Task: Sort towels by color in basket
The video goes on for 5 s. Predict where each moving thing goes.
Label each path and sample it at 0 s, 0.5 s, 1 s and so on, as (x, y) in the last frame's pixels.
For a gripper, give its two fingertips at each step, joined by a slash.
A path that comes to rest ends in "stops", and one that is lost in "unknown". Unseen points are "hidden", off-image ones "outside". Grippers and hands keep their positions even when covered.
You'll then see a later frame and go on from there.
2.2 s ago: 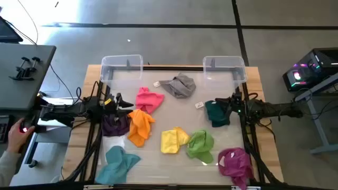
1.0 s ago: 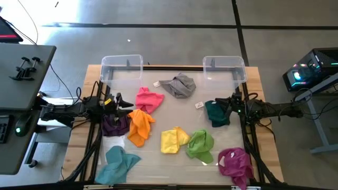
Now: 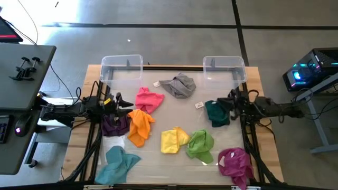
dark green towel: (218, 113) (218, 113) (218, 113) (218, 113) (218, 113) (218, 113) (218, 113) (217, 112) (215, 111) (219, 94) (225, 72)
robot's left gripper: (133, 105)/(133, 110) (133, 105)/(133, 109) (128, 100)/(127, 106) (130, 101)/(129, 106) (129, 100)/(129, 106) (127, 98)/(127, 104) (128, 98)/(127, 104) stops
robot's right gripper: (217, 100)/(217, 100) (209, 105)/(209, 104) (205, 121)/(204, 116) (204, 122)/(204, 114) (213, 119)/(216, 113) (214, 117)/(218, 112) (217, 116)/(223, 112) (212, 122)/(215, 119) (212, 118)/(213, 117) (216, 85)/(217, 84) (227, 69)/(228, 69)

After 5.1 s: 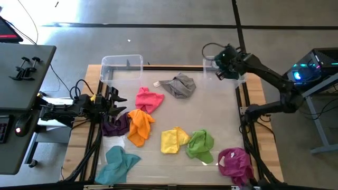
dark green towel: (226, 68) (224, 72) (222, 75) stops
robot's left gripper: (127, 100)/(126, 107) (127, 100)/(126, 107) (127, 101)/(126, 107) (130, 101)/(129, 107) (141, 103)/(141, 108) (156, 105)/(156, 111) (163, 108)/(163, 113) (174, 101)/(176, 106) (179, 90)/(183, 98) (182, 89)/(185, 96) (183, 94)/(183, 95)
robot's right gripper: (226, 69)/(227, 68) (224, 71)/(230, 68) (219, 71)/(225, 66) (199, 115)/(201, 107) (197, 122)/(200, 116) (190, 116)/(194, 110) (187, 116)/(190, 110) (187, 117)/(190, 110) (187, 116)/(191, 110) (187, 117)/(191, 111) (188, 124)/(191, 117)

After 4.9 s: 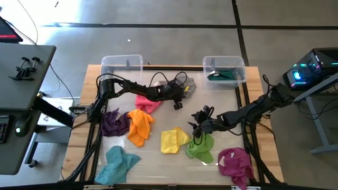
gray towel: (180, 87) (191, 95) (190, 98) (188, 100) (190, 108) (191, 110) (193, 103) (205, 81) (223, 63) (223, 71) (221, 71)
robot's left gripper: (183, 93)/(184, 96) (187, 94)/(188, 94) (173, 83)/(173, 83) (171, 85)/(171, 85) (184, 101)/(184, 101) (187, 105)/(187, 105) (187, 108)/(187, 110) (169, 90)/(170, 95) (168, 93)/(170, 98) stops
robot's right gripper: (188, 122)/(191, 116) (189, 122)/(192, 116) (189, 122)/(193, 115) (194, 122)/(197, 116) (207, 125)/(211, 117) (198, 118)/(202, 110) (190, 113)/(191, 110) (210, 75)/(210, 75) (227, 63)/(227, 63) (224, 68)/(228, 66) (205, 74)/(209, 70)

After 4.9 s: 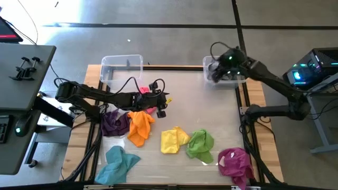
pink towel: (148, 100) (148, 100) (149, 100) (151, 100) (153, 95) (153, 80) (142, 79) (131, 78) (124, 77) stops
robot's left gripper: (169, 94)/(171, 100) (161, 100)/(162, 105) (152, 102)/(155, 107) (154, 107)/(154, 109) (160, 109)/(160, 109) (146, 76)/(146, 76) (118, 56)/(118, 56) (116, 55)/(117, 56) (129, 61)/(132, 64) (153, 96)/(154, 100) (135, 112)/(136, 116)
robot's right gripper: (211, 72)/(216, 68) (186, 105)/(188, 99) (192, 115)/(195, 109) stops

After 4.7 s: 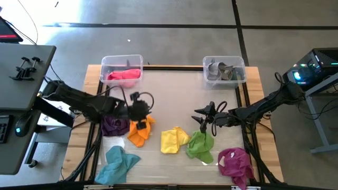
dark purple towel: (116, 123) (116, 123) (115, 124) (121, 120) (137, 108) (153, 96) (165, 96) (174, 105) (181, 112) (182, 111) (199, 91)
robot's left gripper: (150, 107)/(151, 111) (124, 112)/(127, 115) (118, 118)/(124, 122) (120, 124)/(125, 128) (125, 116)/(125, 116) (141, 87)/(141, 87) (167, 101)/(167, 101) (173, 112)/(173, 112) (180, 114)/(180, 115) (179, 113)/(178, 119) (166, 101)/(167, 106)
robot's right gripper: (192, 117)/(194, 111) (192, 117)/(194, 111) (192, 117)/(194, 111) (192, 117)/(195, 111) (192, 117)/(195, 111) (192, 117)/(195, 111) (205, 109)/(207, 103) (195, 118)/(197, 112) (183, 117)/(184, 110) (179, 112)/(179, 111) (204, 90)/(204, 90)

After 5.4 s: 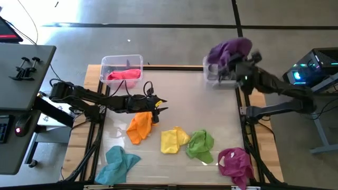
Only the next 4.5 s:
dark purple towel: (229, 52) (224, 64) (221, 71) stops
robot's right gripper: (234, 51)/(234, 51) (225, 65)/(225, 65) (227, 71)/(230, 69) (227, 61)/(232, 58) (215, 73)/(216, 73) (217, 68)/(221, 66) (206, 89)/(209, 84) (223, 141)/(227, 138) (234, 163)/(238, 159) (234, 162)/(235, 161)

